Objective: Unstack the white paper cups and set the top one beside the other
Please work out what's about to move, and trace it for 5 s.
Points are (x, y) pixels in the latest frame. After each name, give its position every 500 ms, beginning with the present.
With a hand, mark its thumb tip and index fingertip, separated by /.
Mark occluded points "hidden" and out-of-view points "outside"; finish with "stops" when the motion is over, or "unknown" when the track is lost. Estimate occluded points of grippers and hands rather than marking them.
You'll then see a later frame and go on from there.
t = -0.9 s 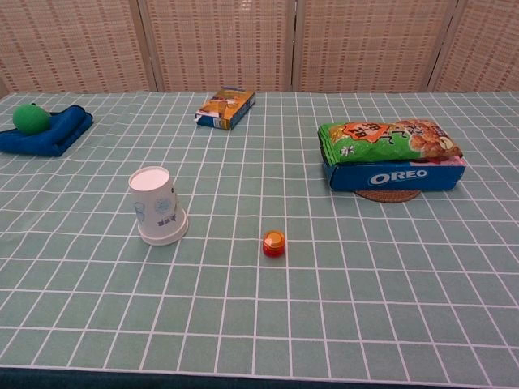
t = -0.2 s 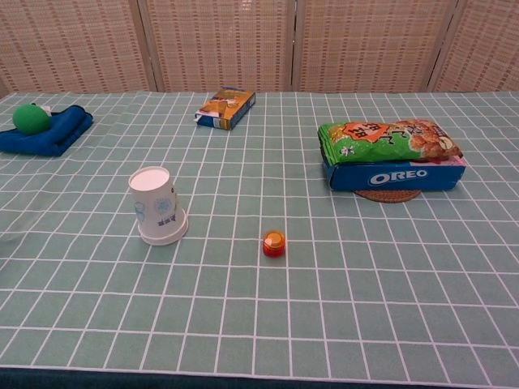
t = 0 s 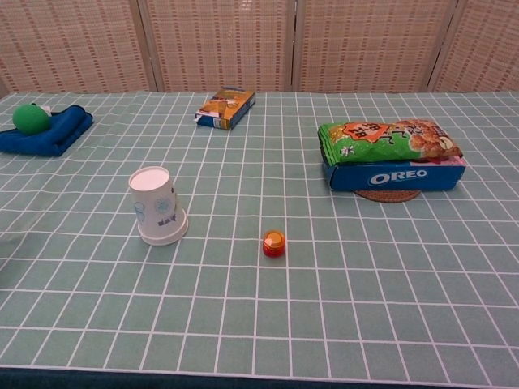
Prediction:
white paper cup with blue print: (157, 204) (157, 204) (157, 204) (157, 204) (157, 204) (157, 204) (157, 205) (157, 203) (160, 193) (154, 168) (126, 148)
robot hand: outside (21, 205)/(73, 134) (98, 207)/(144, 148) (136, 205)/(176, 155) (138, 201)/(173, 159) (134, 201)/(166, 164) (133, 199)/(161, 167) (135, 196)/(161, 167) (139, 186)/(165, 156) (132, 160)/(159, 128) (101, 139)/(130, 106)

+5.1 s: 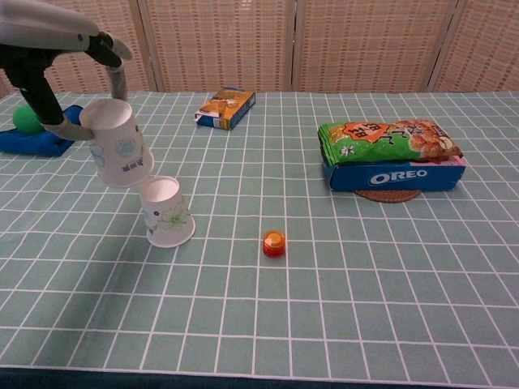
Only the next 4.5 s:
white paper cup with blue print: (117, 143) (93, 156) (80, 175) (77, 187) (79, 199) (84, 206) stops
robot hand: (91, 135)/(120, 100) (65, 149)/(94, 115) (53, 169)/(79, 137) (50, 181)/(75, 151) (52, 193)/(76, 164) (59, 200)/(85, 167) (64, 200)/(95, 161) outside outside outside

